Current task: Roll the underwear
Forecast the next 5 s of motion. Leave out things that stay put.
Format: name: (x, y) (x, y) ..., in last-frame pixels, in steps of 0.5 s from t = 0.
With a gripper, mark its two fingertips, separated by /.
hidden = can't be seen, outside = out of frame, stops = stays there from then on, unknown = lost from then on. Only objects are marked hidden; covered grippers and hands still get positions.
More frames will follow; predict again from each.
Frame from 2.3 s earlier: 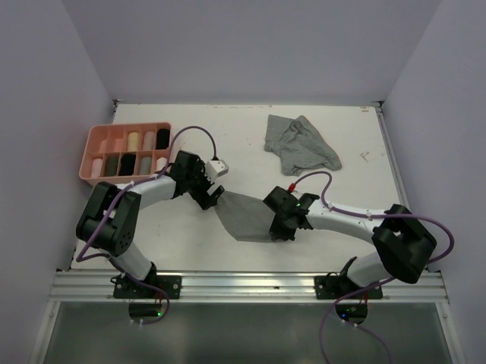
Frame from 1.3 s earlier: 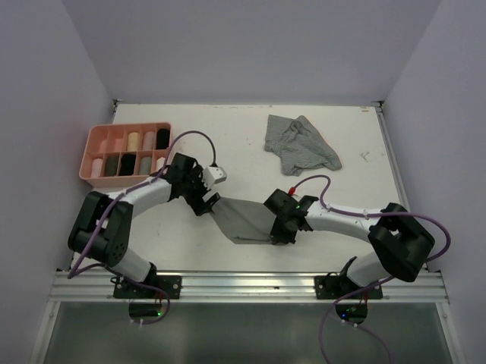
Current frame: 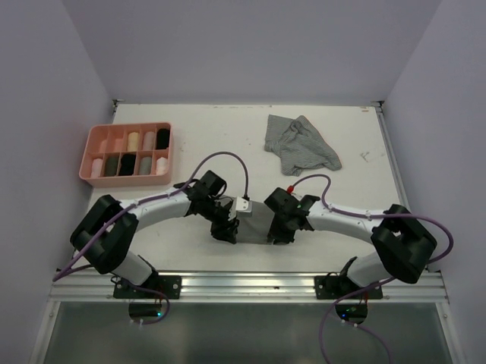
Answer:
robot's left gripper: (237, 233)/(236, 242) (239, 241)/(238, 245) (241, 245)/(241, 247) (225, 179)/(227, 183) (213, 193)/(215, 194) (210, 183)/(213, 186) (211, 197)/(213, 198) (209, 192)/(213, 197) (229, 226)/(228, 234) (233, 237)/(230, 245) (237, 240)/(236, 244)
robot's right gripper: (269, 240)/(273, 241) (271, 239)/(275, 241) (274, 231)/(278, 233) (259, 213)/(263, 216) (265, 206)/(268, 208) (266, 202)/(269, 203) (261, 209)/(263, 210) (263, 211)/(265, 212) (256, 204)/(256, 205) (252, 205)/(252, 205) (250, 206)/(251, 206)

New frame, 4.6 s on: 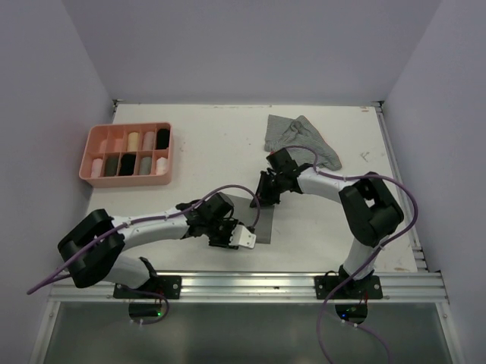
robot's left gripper: (233, 237)/(231, 245) (238, 241)/(237, 243) (240, 241)/(240, 241) (235, 243)/(235, 243) (237, 228)/(237, 228) (237, 220)/(237, 220) (238, 205)/(238, 205) (237, 203)/(237, 203) (237, 200)/(237, 201) (220, 172)/(222, 179) (196, 224)/(196, 225)
robot's right gripper: (251, 205)/(252, 205) (250, 206)/(251, 206) (251, 200)/(251, 200) (248, 198)/(248, 198) (250, 209)/(250, 209) (248, 204)/(248, 204) (247, 207)/(247, 207) (246, 208)/(246, 208) (247, 208)/(247, 208) (253, 215)/(253, 215) (261, 223)/(261, 223)

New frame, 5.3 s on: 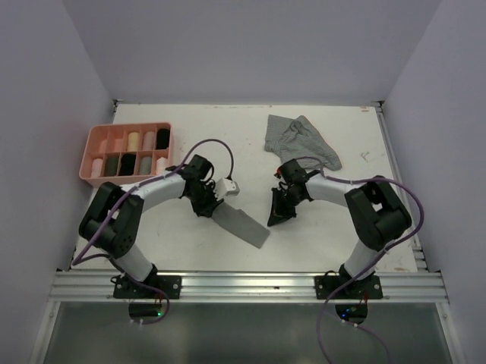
plain grey underwear: (239, 224) (247, 217) (251, 214) stops
robot's left gripper: (210, 215)/(210, 216) (241, 176)/(242, 178) (201, 136)/(218, 149) (231, 197)/(239, 198) (243, 201)/(252, 199) (243, 197)/(254, 194) (243, 200)/(251, 198) (245, 201)/(250, 199) (242, 208)/(248, 205) (244, 203)/(249, 203) (242, 218)/(248, 216)
robot's right gripper: (270, 224)/(270, 224) (287, 208)/(287, 208) (254, 201)/(258, 203) (245, 217)/(252, 222) (246, 226)/(253, 231) (245, 226)/(252, 232) (246, 219)/(252, 223) (256, 211)/(256, 212) (256, 212)/(256, 212) (258, 209)/(259, 210) (259, 217)/(260, 217)

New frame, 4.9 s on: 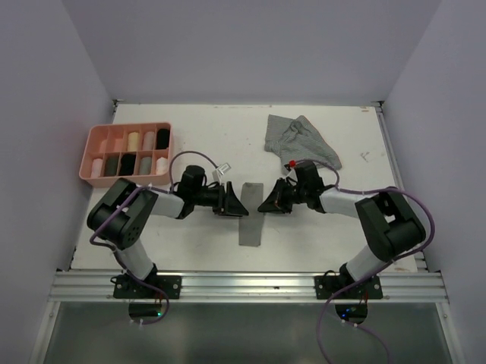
robot's left gripper: (243, 214)/(248, 213) (242, 216)/(248, 215) (245, 216)/(249, 217) (244, 224)/(248, 224) (244, 202)/(244, 213) (238, 235)/(233, 246) (242, 236)/(240, 239) (243, 235)/(243, 235) (241, 240)/(241, 240) (246, 223)/(246, 223) (248, 217)/(247, 219)
robot's right gripper: (258, 209)/(259, 210) (259, 220)/(260, 220) (254, 216)/(254, 216) (251, 229)/(252, 229) (244, 214)/(245, 214) (245, 232)/(247, 233) (245, 233)/(246, 233) (245, 233)/(246, 234) (252, 218)/(253, 218) (251, 224)/(252, 224) (251, 224)/(252, 224)

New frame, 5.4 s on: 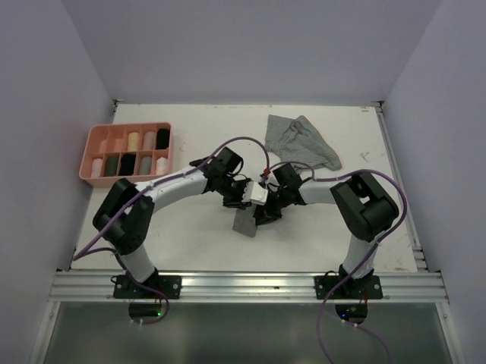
plain grey underwear: (248, 212) (247, 212) (246, 212) (247, 213) (246, 217) (245, 220) (241, 225) (237, 227) (236, 227) (232, 230) (229, 227)
robot's left gripper: (247, 201)/(246, 209) (239, 218)/(235, 230) (241, 224)/(237, 234) (242, 229)/(242, 229) (245, 231)/(245, 231) (244, 232)/(244, 232) (238, 239)/(238, 239) (236, 242)/(236, 242) (234, 239)/(234, 240) (225, 189)/(224, 194) (201, 196)/(203, 206)
robot's right gripper: (251, 224)/(252, 225) (250, 225)/(251, 225) (250, 225)/(251, 225) (252, 221)/(255, 221) (277, 194)/(283, 194) (278, 210)/(285, 205) (246, 240)/(250, 225) (238, 248)/(240, 232) (238, 243)/(238, 242) (236, 248)/(236, 247) (232, 244)/(232, 243)

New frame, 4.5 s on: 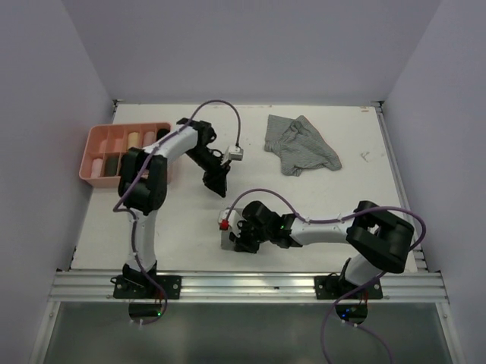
robot's left gripper: (227, 191)/(226, 196) (201, 194)/(203, 204) (217, 225)/(214, 238) (223, 232)/(220, 244) (224, 238)/(224, 238) (227, 241)/(227, 241) (230, 237)/(230, 237) (228, 241)/(228, 241) (228, 241)/(228, 241) (227, 241)/(227, 241) (228, 211)/(227, 214)
robot's right gripper: (236, 248)/(236, 247) (232, 244)/(233, 244) (228, 243)/(228, 242) (227, 242)/(228, 242) (227, 240)/(228, 240) (239, 213)/(246, 215) (259, 192)/(267, 189) (245, 231)/(250, 218) (236, 248)/(238, 232) (229, 242)/(229, 239) (226, 246)/(226, 245)

